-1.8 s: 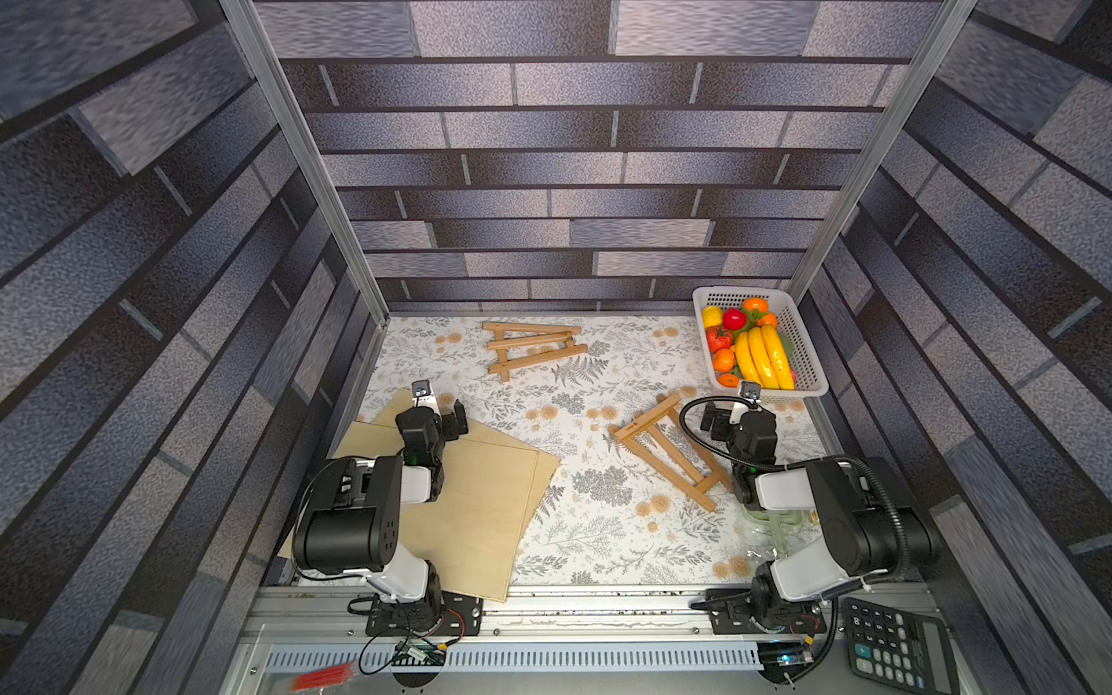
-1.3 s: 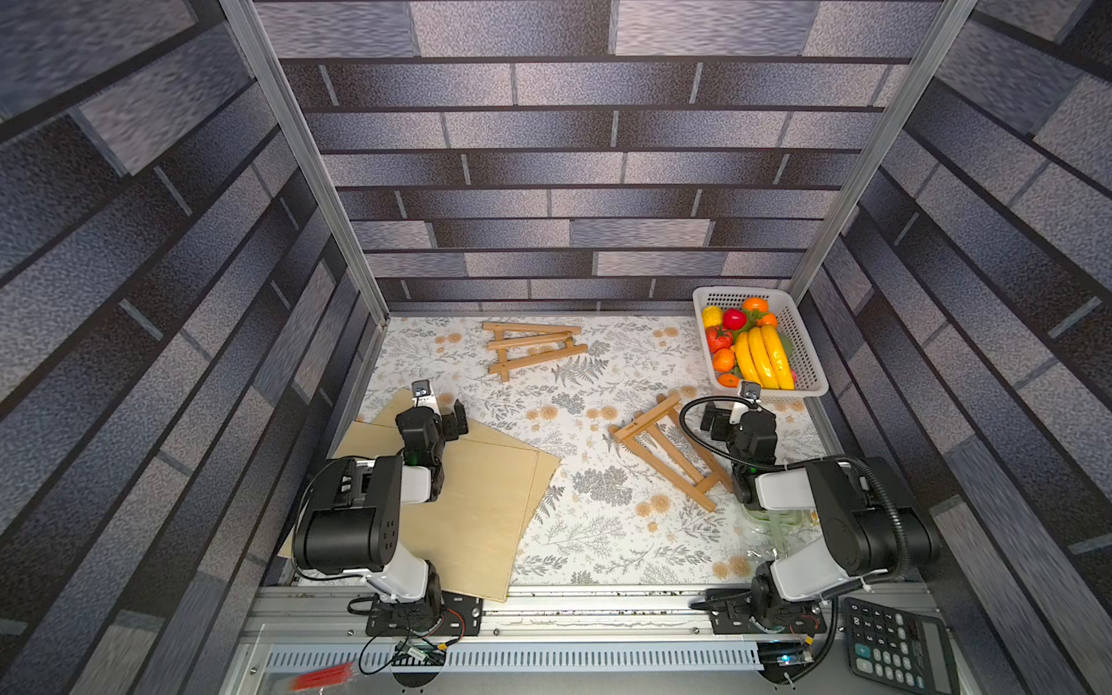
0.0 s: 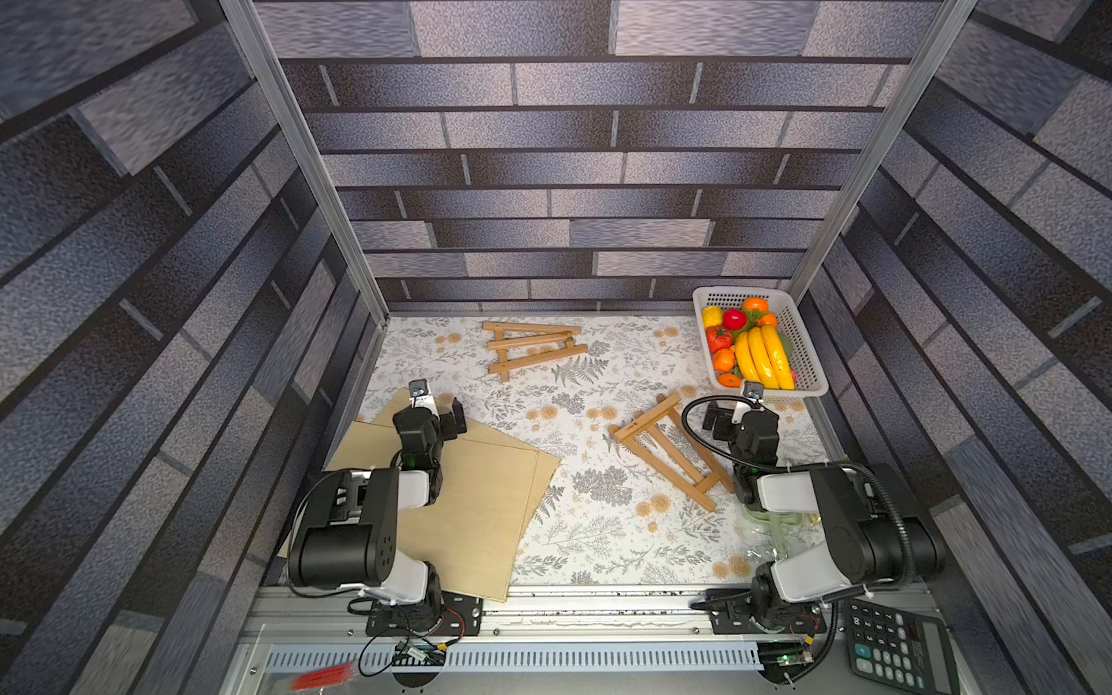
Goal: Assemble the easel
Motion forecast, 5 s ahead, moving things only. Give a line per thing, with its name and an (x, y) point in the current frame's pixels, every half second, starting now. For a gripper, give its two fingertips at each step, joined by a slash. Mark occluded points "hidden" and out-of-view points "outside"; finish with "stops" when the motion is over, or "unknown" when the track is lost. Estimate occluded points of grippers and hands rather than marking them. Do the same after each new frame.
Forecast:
small wooden easel: (530, 348) (530, 348) (530, 348) (530, 348) (530, 348) (530, 348) (531, 348) (532, 349) (533, 361) (546, 343) (558, 325)
robot's left gripper: (413, 407)/(454, 400) (402, 375)/(446, 359) (433, 395)/(474, 375) (527, 424)/(569, 418) (525, 363)/(566, 365) (526, 351)/(558, 368) (523, 352)/(551, 366) (525, 360)/(549, 371) (542, 373)/(548, 375) (565, 320)/(570, 317) (570, 310)/(570, 305)
robot's right gripper: (714, 399)/(757, 406) (743, 354)/(787, 369) (710, 361)/(739, 383) (705, 437)/(735, 464) (687, 447)/(712, 477) (676, 428)/(700, 458) (670, 421)/(694, 450) (667, 413)/(692, 442) (663, 410)/(687, 438) (660, 376)/(681, 402) (633, 327)/(653, 354)

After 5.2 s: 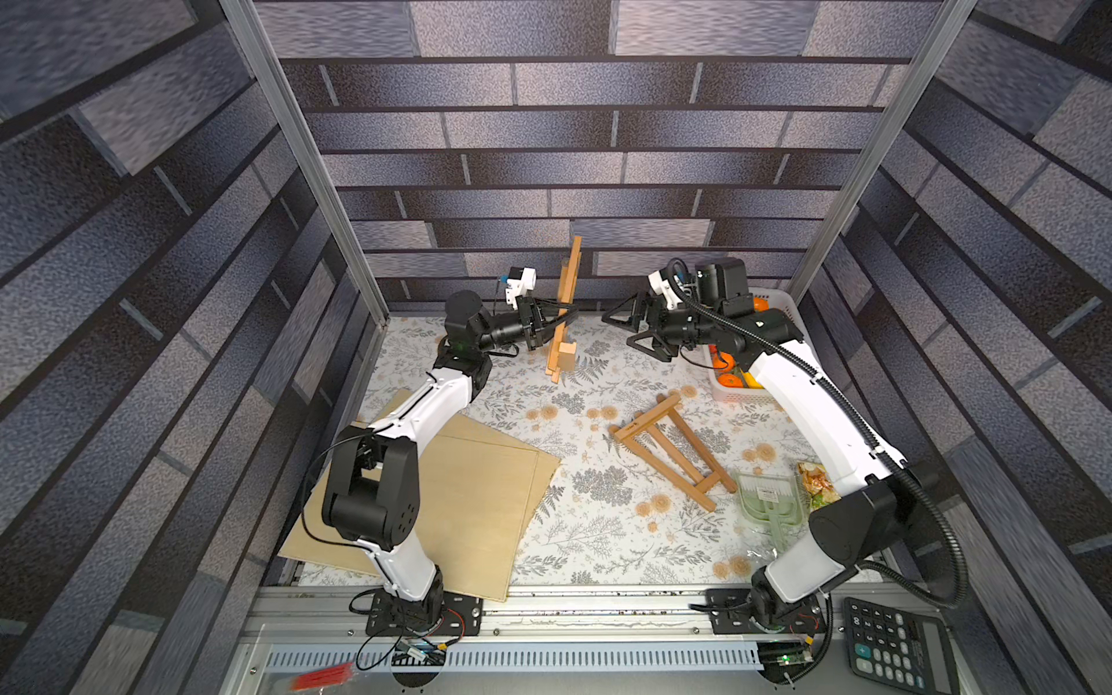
small wooden easel: (563, 318) (579, 341) (581, 349) (595, 354) (605, 361) (610, 375) (617, 390) (602, 390) (586, 384) (580, 381) (573, 378)
robot's left gripper: (577, 313)/(577, 308) (592, 342)/(593, 339) (599, 349)/(600, 346) (523, 345)/(541, 335) (548, 388)/(584, 396) (560, 377)/(606, 390) (529, 364)/(570, 380) (507, 370)/(548, 385) (500, 375)/(536, 385) stops
robot's right gripper: (605, 317)/(628, 341) (588, 281)/(602, 296) (583, 296)/(586, 301) (592, 301)/(596, 305) (599, 305)/(601, 308) (602, 323)/(605, 326) (611, 343)/(616, 345) (592, 355)/(599, 354) (563, 353)/(570, 351) (549, 347)/(557, 344) (540, 361)/(548, 358)

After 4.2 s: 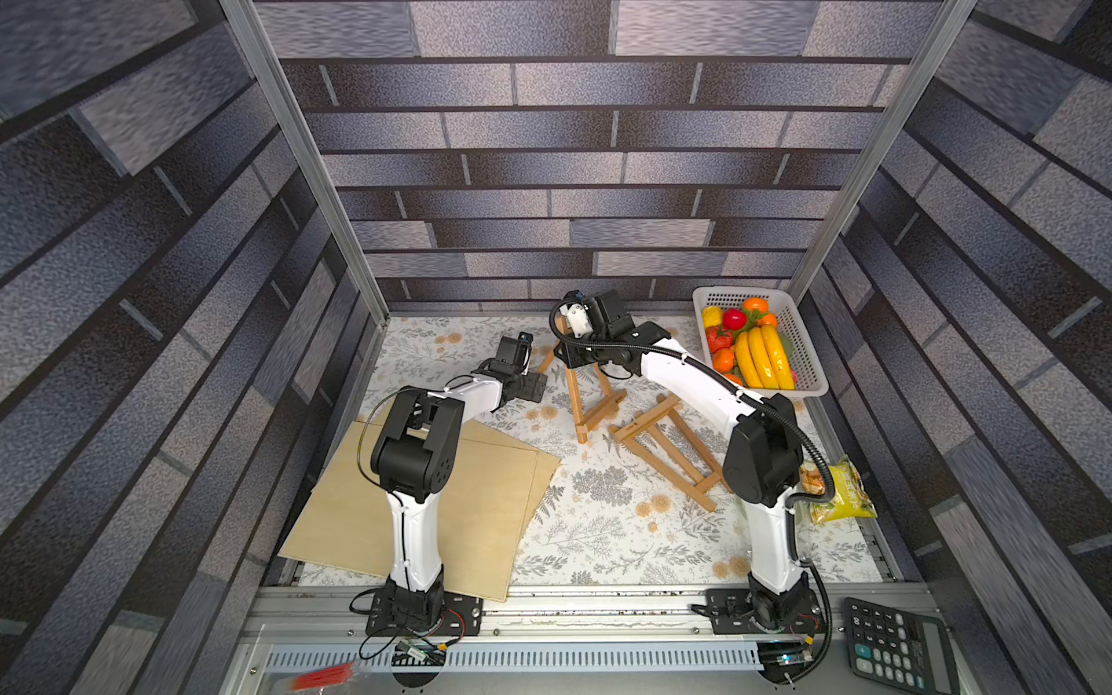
small wooden easel: (584, 382) (577, 379) (571, 377) (569, 375) (568, 374) (566, 373) (563, 372) stops
robot's left gripper: (502, 374)/(537, 383) (499, 381)/(535, 389) (489, 381)/(528, 385) (476, 386)/(516, 383) (477, 410)/(515, 401) (457, 422)/(495, 410) (458, 430)/(496, 418) (456, 429)/(494, 418) (445, 437)/(484, 424) (445, 442)/(483, 429) (439, 449)/(477, 434)
robot's right gripper: (558, 350)/(565, 348) (546, 349)/(553, 347) (540, 375)/(556, 369) (561, 374)/(598, 364) (579, 373)/(610, 369) (578, 374)/(596, 373) (573, 379)/(589, 380) (564, 306)/(588, 318) (568, 334)/(597, 319) (552, 305)/(578, 293) (546, 322)/(561, 316)

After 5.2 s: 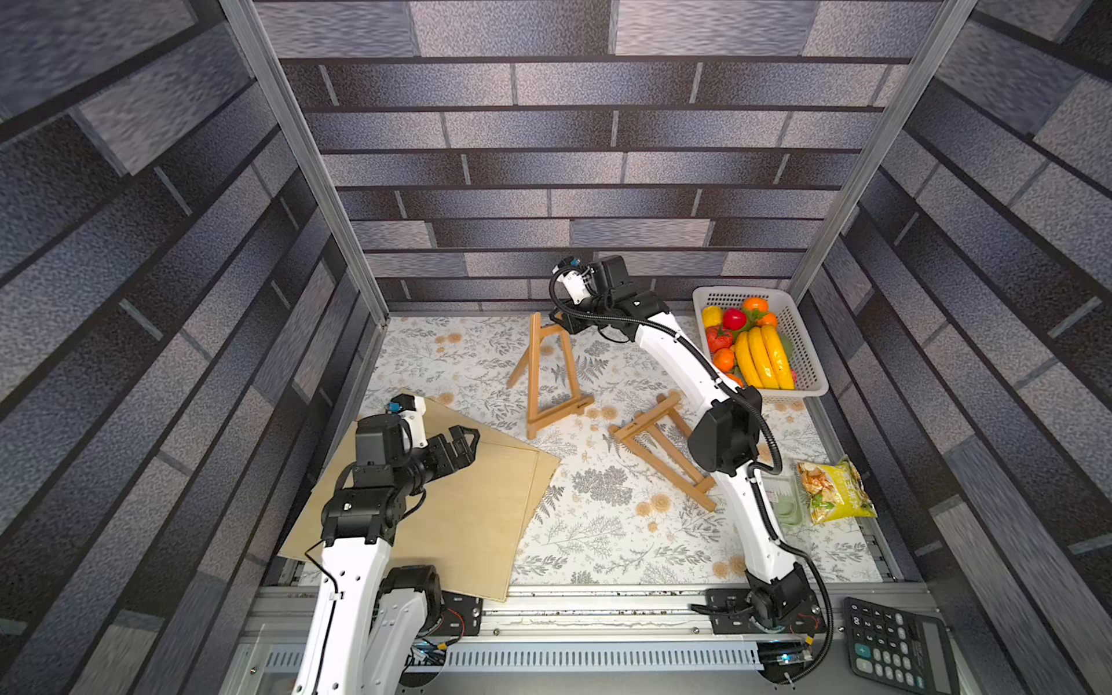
small wooden easel: (551, 374) (539, 382) (546, 348) (539, 341) (520, 358) (511, 348) (507, 341) (519, 343) (516, 349) (511, 353) (500, 351)
robot's left gripper: (440, 450)/(478, 434) (441, 453)/(478, 438) (442, 445)/(479, 428) (466, 397)/(504, 384) (490, 341)/(515, 339) (492, 340)/(506, 339) (490, 332)/(499, 329) (502, 331)/(511, 329) (504, 336)/(514, 335) (500, 334)/(511, 336) (489, 326)/(501, 328)
robot's right gripper: (549, 316)/(555, 313) (537, 320)/(543, 317) (550, 287)/(557, 284) (544, 286)/(552, 284) (533, 298)/(542, 296) (520, 306)/(560, 297) (575, 298)/(602, 298) (524, 341)/(544, 340) (526, 333)/(552, 332) (527, 334)/(553, 332) (533, 348)/(560, 345)

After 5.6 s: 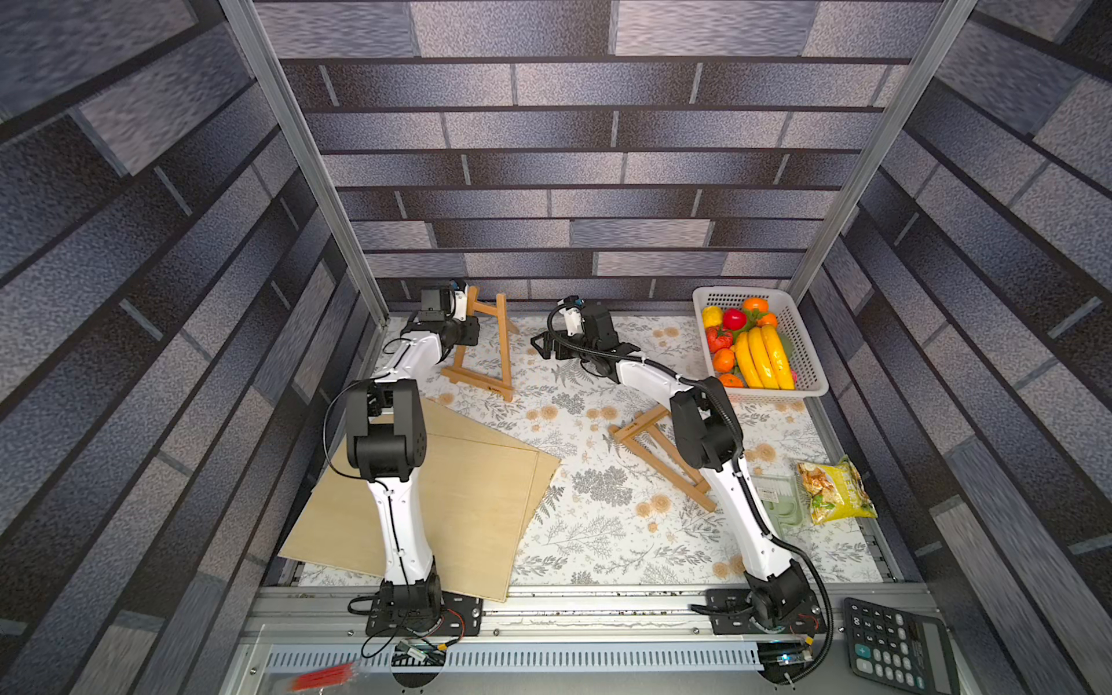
light plywood board: (422, 504) (422, 504) (422, 504) (422, 504) (422, 504) (421, 504) (418, 503) (417, 502) (414, 495) (412, 483) (412, 466)
robot's left gripper: (463, 328)/(475, 329) (446, 367)/(481, 366) (444, 344)/(480, 340) (417, 404)/(457, 384) (452, 488)/(489, 463) (448, 499)/(486, 473) (448, 516)/(485, 491) (446, 522)/(484, 498) stops
robot's right gripper: (534, 338)/(560, 336) (536, 342)/(563, 339) (542, 328)/(570, 323) (547, 373)/(572, 385) (526, 519)/(550, 537) (491, 577)/(515, 586) (478, 586)/(493, 591) (478, 583)/(490, 585) (474, 572)/(483, 574) (483, 541)/(491, 545) (497, 505)/(498, 506)

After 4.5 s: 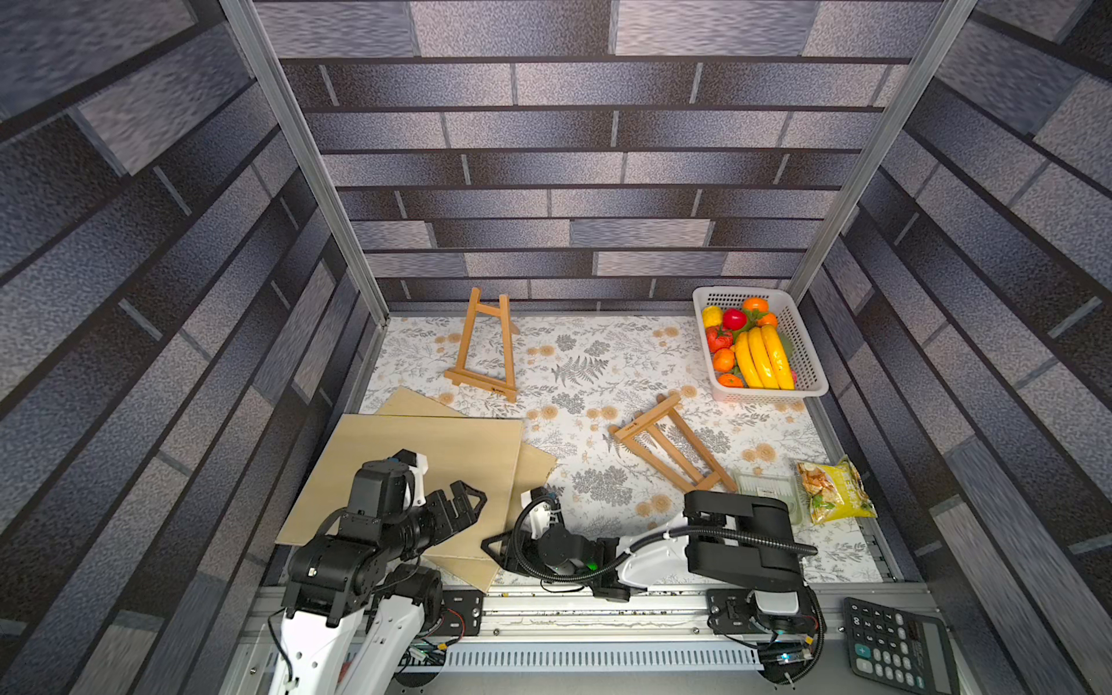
light plywood board: (412, 483) (412, 466) (462, 446) (512, 427) (532, 421) (536, 425) (544, 430) (553, 434) stops
robot's left gripper: (446, 522)/(485, 498) (446, 524)/(486, 500) (448, 514)/(485, 485) (431, 519)/(463, 479) (444, 530)/(462, 483) (438, 497)/(446, 455) (450, 473)/(452, 445) (454, 465)/(455, 443) (438, 475)/(443, 434) (447, 464)/(458, 426) (439, 476)/(455, 439)
robot's right gripper: (483, 541)/(491, 545) (497, 505)/(498, 506) (585, 478)/(586, 480) (630, 445)/(631, 447) (628, 436)/(629, 439) (635, 435)/(637, 438) (640, 455)/(642, 458) (646, 478)/(648, 482) stops

